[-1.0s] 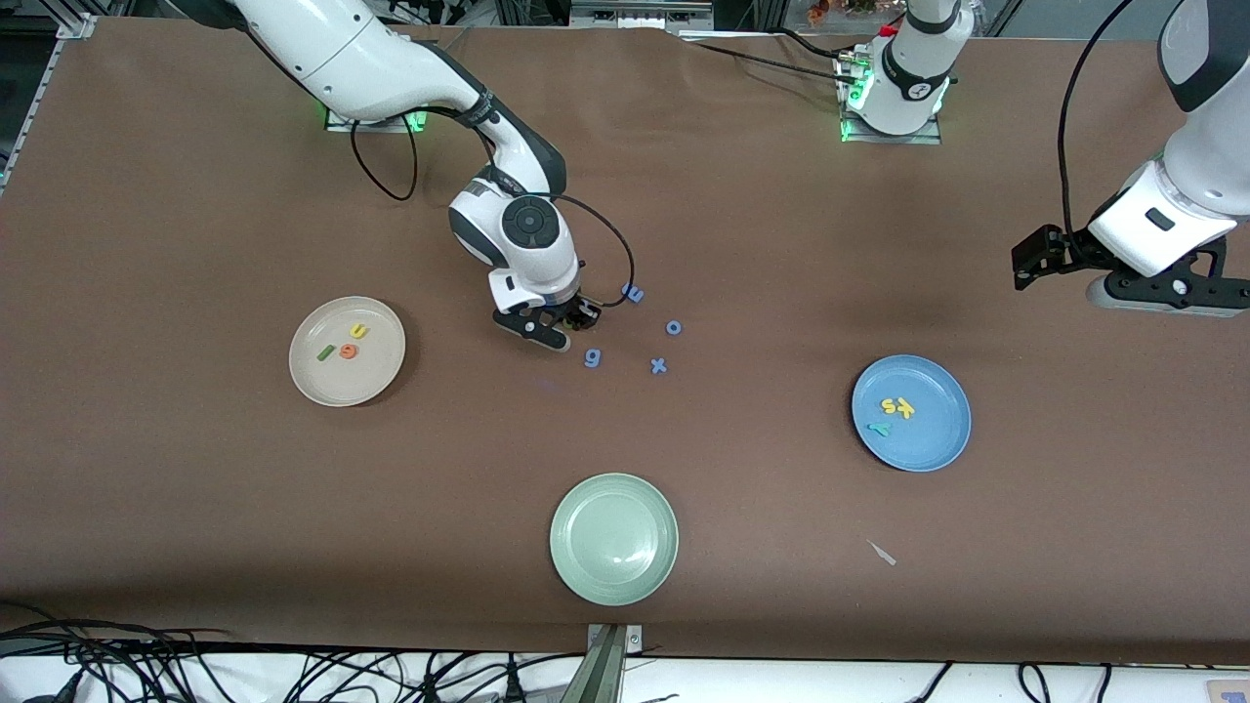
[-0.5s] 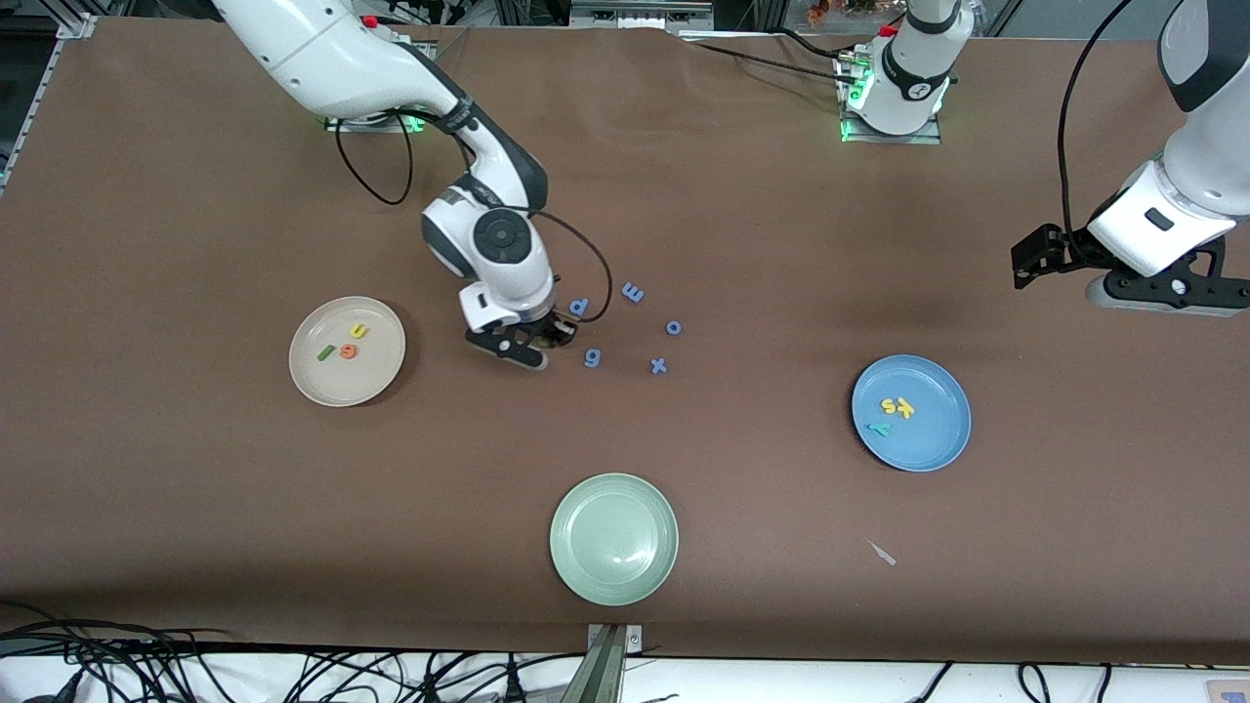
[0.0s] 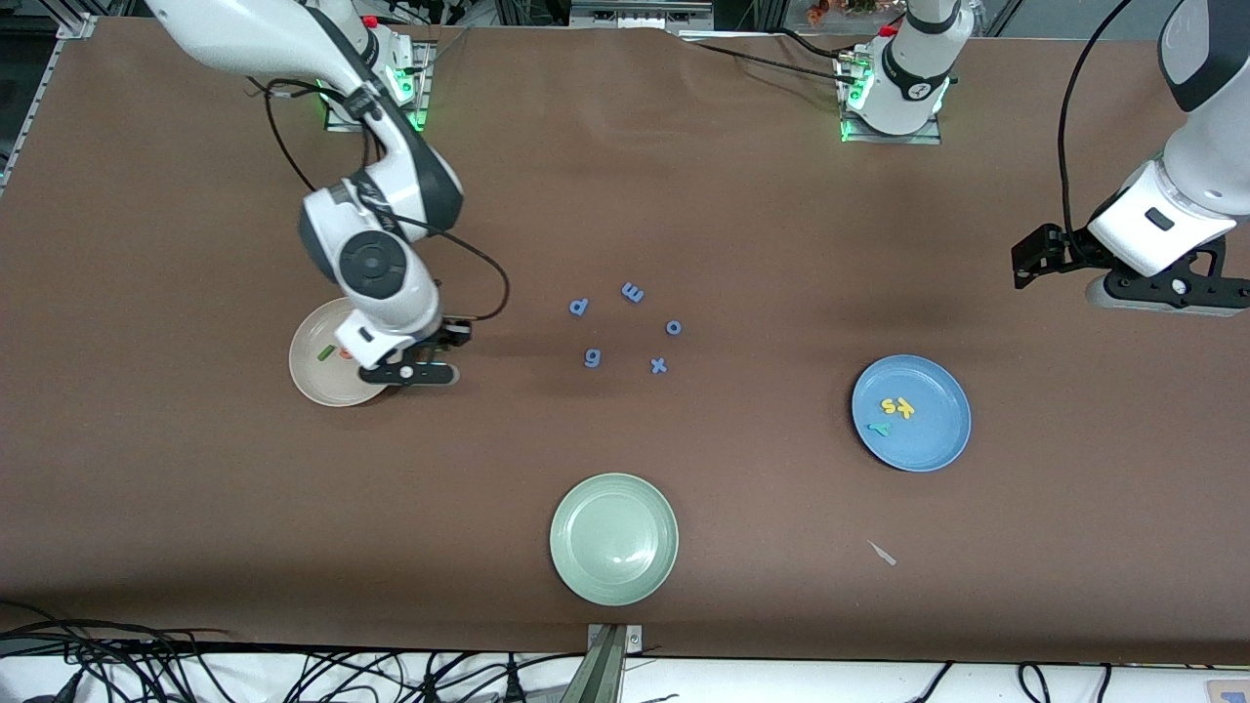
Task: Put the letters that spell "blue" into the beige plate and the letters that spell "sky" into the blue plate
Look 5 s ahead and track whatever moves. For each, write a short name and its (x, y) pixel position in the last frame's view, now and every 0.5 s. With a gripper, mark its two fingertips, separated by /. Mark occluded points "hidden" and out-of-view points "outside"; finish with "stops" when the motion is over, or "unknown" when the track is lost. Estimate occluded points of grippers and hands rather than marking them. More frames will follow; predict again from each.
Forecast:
small green letter: (465, 334) (422, 327) (380, 321) (379, 320) (386, 339) stops
robot's right gripper: (419, 345)/(441, 346) (327, 344)/(349, 340) (340, 338)/(362, 335) (347, 337)/(368, 335) (333, 338)/(379, 333) (320, 333)/(377, 327) (230, 272)/(303, 267) (154, 236)/(231, 237) (158, 223)/(234, 223) (144, 221)/(221, 222) (127, 220)/(205, 222)

